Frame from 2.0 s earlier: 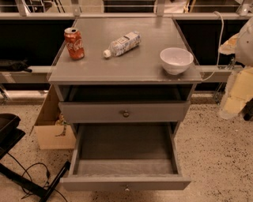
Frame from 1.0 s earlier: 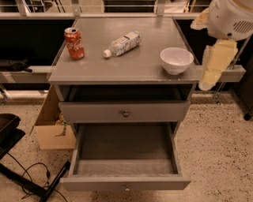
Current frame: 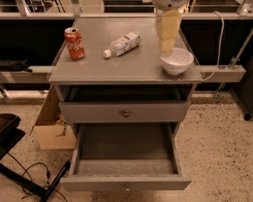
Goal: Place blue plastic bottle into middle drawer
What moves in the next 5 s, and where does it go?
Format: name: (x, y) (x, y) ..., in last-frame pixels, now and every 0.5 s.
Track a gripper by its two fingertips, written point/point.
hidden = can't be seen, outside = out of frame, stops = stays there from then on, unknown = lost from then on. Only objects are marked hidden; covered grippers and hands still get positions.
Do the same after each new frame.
robot gripper with yellow fingers: (166, 54)/(144, 1) (155, 52)/(131, 3) (144, 50)/(118, 5) (135, 50)/(110, 11) (129, 50)/(107, 14) (127, 50)/(107, 16) (126, 50)/(110, 21) (128, 52)/(114, 27) (129, 53)/(118, 33) (128, 51)/(120, 37) (128, 50)/(121, 37)

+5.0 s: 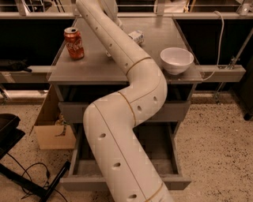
clear plastic bottle with blue label: (126, 43) (129, 35) (138, 29) (143, 26) (138, 26) (133, 26) (140, 72) (135, 111) (131, 150) (126, 140) (128, 131)
robot gripper with yellow fingers: (128, 50)/(121, 37) (132, 44)/(124, 29) (140, 39)/(129, 23) (145, 38)/(132, 19) (138, 42)/(127, 16) (131, 45)/(122, 13) (134, 87)/(131, 57) (130, 124)/(127, 98) (126, 162)/(122, 138) (123, 152)/(119, 132) (128, 142)/(123, 125)

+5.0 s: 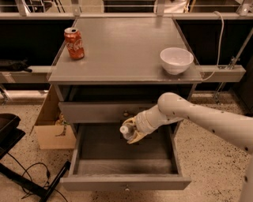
clear plastic bottle with blue label: (128, 131) (127, 140) (121, 150) (119, 156) (118, 159) (118, 159) (121, 159) (128, 163) (129, 163) stops
robot gripper with yellow fingers: (128, 142)/(123, 125) (125, 149)/(119, 132) (121, 159)/(114, 142) (118, 165)/(115, 149) (117, 167)/(115, 151) (117, 167)/(115, 151) (120, 168)/(117, 152) (128, 167)/(124, 155) (129, 167)/(125, 155) (130, 171)/(124, 152) (132, 173)/(124, 151)

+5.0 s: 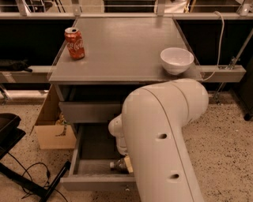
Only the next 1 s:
robot gripper with yellow fingers: (132, 173)/(124, 151) (138, 175)/(128, 145) (147, 178)/(133, 138)

